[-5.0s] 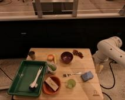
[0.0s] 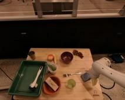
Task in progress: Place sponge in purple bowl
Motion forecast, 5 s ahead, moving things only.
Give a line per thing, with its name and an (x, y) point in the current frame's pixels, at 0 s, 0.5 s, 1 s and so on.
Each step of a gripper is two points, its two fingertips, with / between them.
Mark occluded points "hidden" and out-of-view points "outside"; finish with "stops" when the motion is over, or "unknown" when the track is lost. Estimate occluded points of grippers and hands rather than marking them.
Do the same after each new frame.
robot's right gripper: (93, 85)/(86, 73) (93, 85)/(86, 73) (93, 86)/(85, 74) (93, 86)/(84, 74) (93, 86)/(84, 74) (93, 86)/(84, 75) (93, 87)/(85, 75) stops

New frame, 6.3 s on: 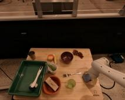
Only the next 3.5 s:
blue sponge: (88, 77) (88, 75) (88, 74) (87, 72) (87, 71) (87, 69) (87, 68) (87, 66)
robot's right gripper: (94, 85)/(85, 74) (91, 81)/(87, 77) (90, 78)/(89, 77) (91, 75)/(90, 74) (90, 71)/(90, 71) (89, 69)/(89, 68) (89, 67)/(88, 67) (88, 66)/(87, 66)

